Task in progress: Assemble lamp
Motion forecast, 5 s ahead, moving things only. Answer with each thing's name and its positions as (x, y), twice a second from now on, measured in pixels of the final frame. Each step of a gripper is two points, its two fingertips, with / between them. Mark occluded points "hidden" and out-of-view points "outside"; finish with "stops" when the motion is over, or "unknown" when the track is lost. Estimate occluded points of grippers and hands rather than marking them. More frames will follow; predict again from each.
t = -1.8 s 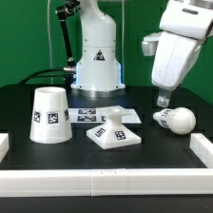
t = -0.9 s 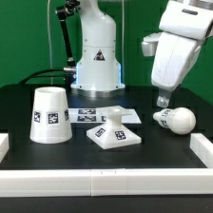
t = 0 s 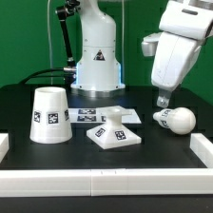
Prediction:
white lamp base: (114, 129) (114, 129) (114, 129) (114, 129) (114, 129) (114, 129) (114, 129) (114, 129) (114, 134) (128, 143) (148, 150)
gripper: (165, 104)/(173, 93) (133, 97)/(146, 87) (126, 97)/(144, 88) (104, 102)/(134, 98) (103, 105)/(134, 101) (101, 110)/(129, 105) (100, 118)/(128, 113) (103, 118)/(125, 113) (103, 118)/(125, 114) (112, 130)/(137, 125) (140, 135)/(172, 135)

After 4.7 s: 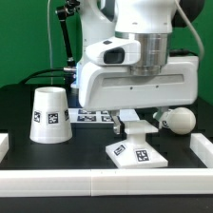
white lamp base: (137, 148) (155, 151) (173, 154) (183, 157) (186, 159) stops
gripper: (123, 133)/(152, 130) (149, 135)/(182, 136) (166, 139)/(196, 137) (168, 140)/(198, 137) (172, 144)/(204, 141) (165, 136)/(205, 133) (171, 106)/(205, 103) (176, 106)/(209, 104) (181, 111)/(206, 106) (186, 111)/(208, 106) (190, 113)/(209, 107)

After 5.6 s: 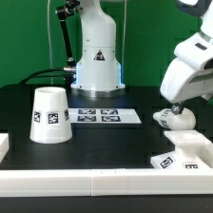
white lamp bulb: (176, 121) (176, 121) (176, 121) (175, 121) (174, 121) (169, 109) (160, 94) (154, 95) (152, 93) (151, 97) (156, 93)
gripper: (179, 113)/(199, 106) (174, 113)/(195, 106) (169, 122)/(190, 113) (167, 130)/(189, 121) (168, 130)/(186, 123) (163, 119)/(182, 112) (152, 103)/(173, 96) (144, 103)/(167, 95) (139, 98)/(163, 92) (144, 96)/(169, 92) (140, 95)/(165, 93)

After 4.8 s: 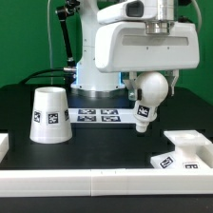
white lamp bulb: (150, 99) (165, 84) (175, 78) (178, 79) (185, 83) (192, 91) (192, 98) (192, 103) (191, 108) stops
gripper: (139, 99)/(164, 97) (150, 82)/(177, 80) (158, 76)/(186, 75) (167, 72)/(194, 75) (173, 77)/(200, 79) (181, 84)/(207, 85) (183, 91)/(208, 91) (181, 101)/(207, 100) (179, 101)/(208, 101) (178, 100)/(208, 100) (176, 84)/(206, 85)

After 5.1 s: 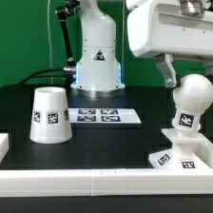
gripper: (177, 86)/(207, 86) (174, 94)/(203, 90) (175, 98)/(203, 90) (176, 96)/(205, 88) (180, 99)/(209, 90) (180, 99)/(204, 92) (177, 96)/(208, 93) (173, 94)/(210, 94) (172, 92)/(210, 95) (179, 91)/(211, 96) (182, 91)/outside

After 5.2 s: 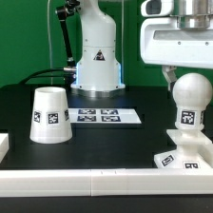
gripper: (179, 92)/outside (176, 96)/outside (175, 97)/outside (184, 102)/(210, 94) (191, 103)/(202, 94) (197, 107)/(195, 97) (196, 108)/(195, 99) (186, 108)/(195, 100) (180, 108)/(203, 102) (177, 107)/(210, 103) (173, 105)/(211, 105)

